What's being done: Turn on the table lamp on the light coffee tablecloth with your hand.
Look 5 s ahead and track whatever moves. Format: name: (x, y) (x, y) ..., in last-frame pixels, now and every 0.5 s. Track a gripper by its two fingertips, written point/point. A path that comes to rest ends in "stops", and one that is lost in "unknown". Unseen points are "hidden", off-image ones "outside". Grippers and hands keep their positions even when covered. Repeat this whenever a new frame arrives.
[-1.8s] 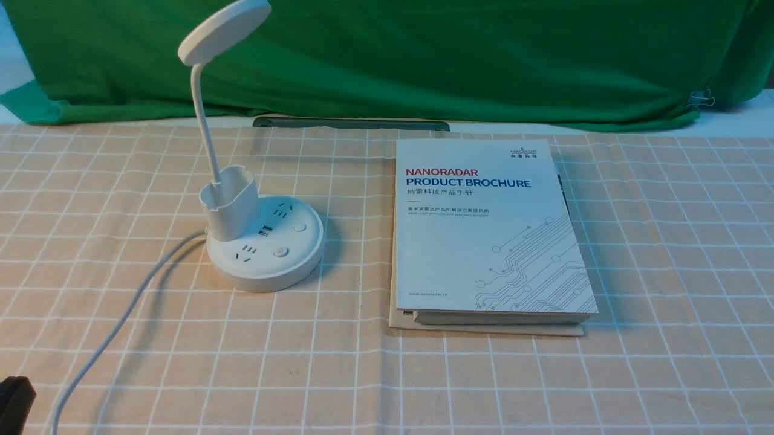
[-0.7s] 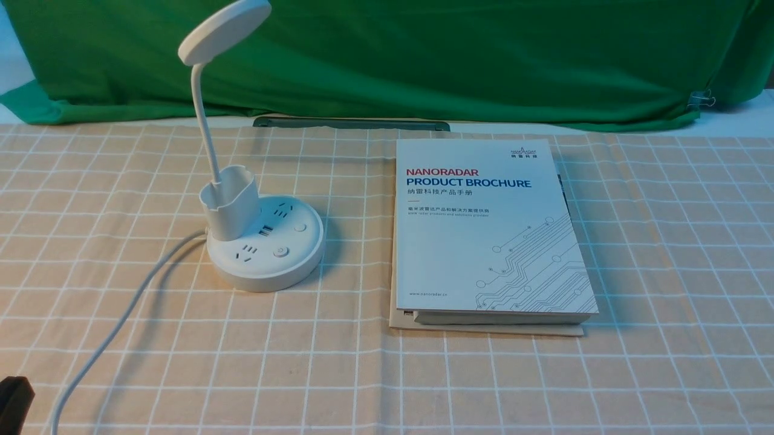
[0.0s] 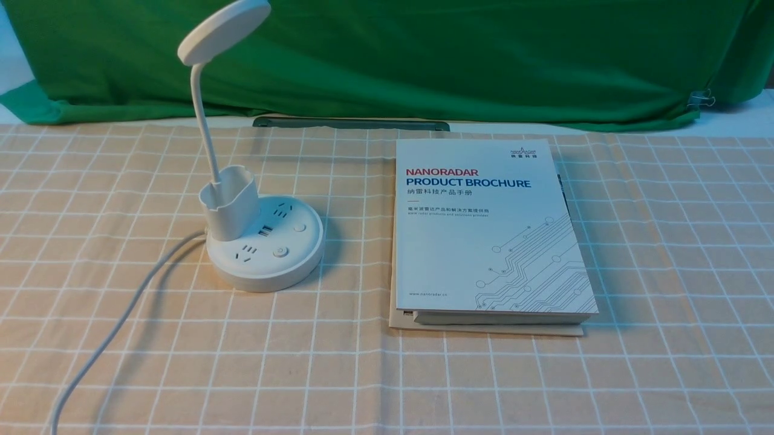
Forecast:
robot's left gripper: outside outside (199, 308)/(199, 308) (322, 280)/(322, 280) (314, 204)/(314, 204) (316, 221)/(316, 221) (321, 232)/(321, 232) (320, 242)/(320, 242) (320, 230)/(321, 231) (319, 218)/(319, 218) (324, 221)/(325, 221)

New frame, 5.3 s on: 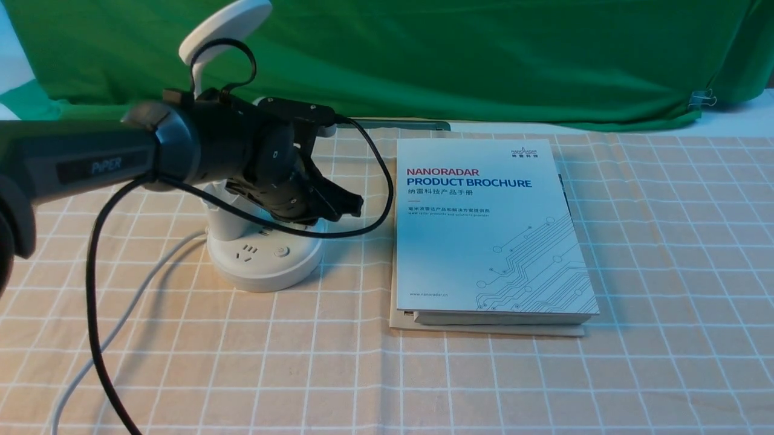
robot's left gripper: (335, 218)/(335, 218) (316, 214)/(316, 215) (319, 219)/(319, 219) (322, 224)/(322, 224) (388, 274)/(388, 274) (350, 206)/(350, 206) (119, 103)/(120, 103) outside (6, 393)/(7, 393) stops

